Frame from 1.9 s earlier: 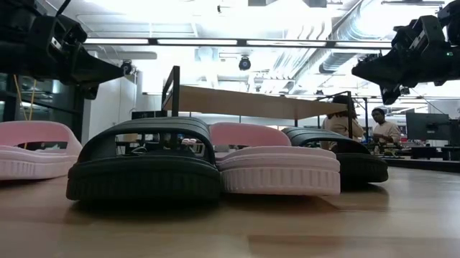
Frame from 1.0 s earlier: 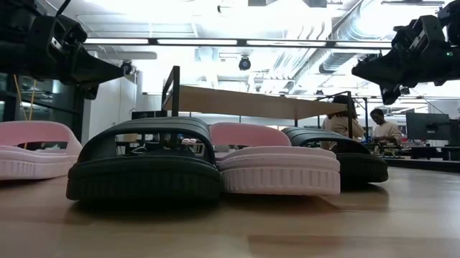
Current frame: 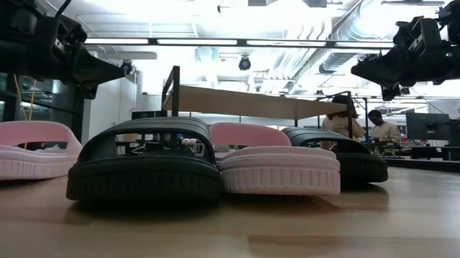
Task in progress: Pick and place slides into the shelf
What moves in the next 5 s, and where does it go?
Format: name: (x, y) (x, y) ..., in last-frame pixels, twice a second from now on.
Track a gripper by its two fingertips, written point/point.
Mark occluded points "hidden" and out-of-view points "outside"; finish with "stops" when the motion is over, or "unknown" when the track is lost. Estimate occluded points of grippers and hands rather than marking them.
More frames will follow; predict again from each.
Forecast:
robot's left gripper: (127, 65)/(127, 65) (126, 65)/(126, 64) (121, 27)/(121, 27) outside outside outside outside outside outside outside outside
robot's right gripper: (350, 70)/(350, 70) (351, 70)/(351, 70) (351, 53)/(351, 53) (368, 4)/(368, 4) outside outside outside outside outside outside outside

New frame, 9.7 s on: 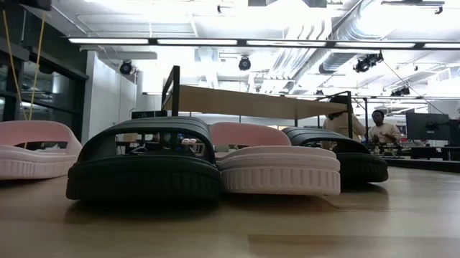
pink slide sandal: (29, 152) (29, 152) (29, 152) (29, 152) (29, 152) (29, 148) (30, 141) (34, 130) (44, 111) (62, 79) (112, 45)
robot's left gripper: outside (33, 82)/(2, 88) (43, 96)/(15, 111) (52, 110)/(30, 128) (44, 122)/(23, 140) (39, 129)/(32, 136) (31, 120)/(31, 121) (50, 114)/(49, 115) (74, 105)/(73, 106) (101, 93)/(101, 93) (141, 48)/(141, 48)

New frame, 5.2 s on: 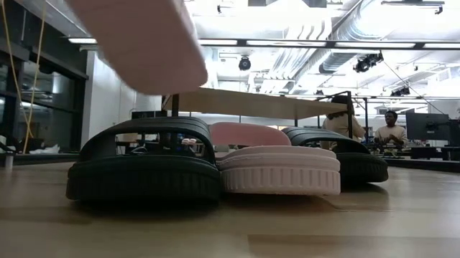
pink slide sandal: (138, 32) (204, 1) (231, 1) (227, 7) (223, 13) (217, 32) (211, 52) (206, 67) (206, 67) (198, 75) (190, 78)
robot's left gripper: (156, 30)/(156, 30) outside outside outside (213, 12)/(213, 12) (202, 46)/(202, 46) (194, 60)/(194, 60) (192, 64)/(192, 64) (192, 64)/(192, 64) (183, 75)/(183, 75) (179, 79)/(179, 79)

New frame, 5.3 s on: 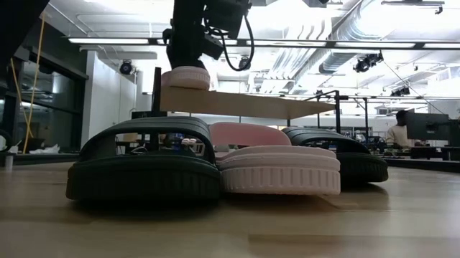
robot's left gripper: (179, 79)/(179, 80) (178, 77)/(178, 77) (176, 75)/(178, 80) (176, 76)/(177, 81) (175, 66)/(177, 71) (175, 65)/(177, 69) (197, 26)/(200, 26) outside outside outside outside
robot's right gripper: outside outside outside outside (285, 4)/(285, 4) (284, 2)/(284, 2) (284, 2)/(284, 2) outside outside outside (278, 41)/(278, 41)

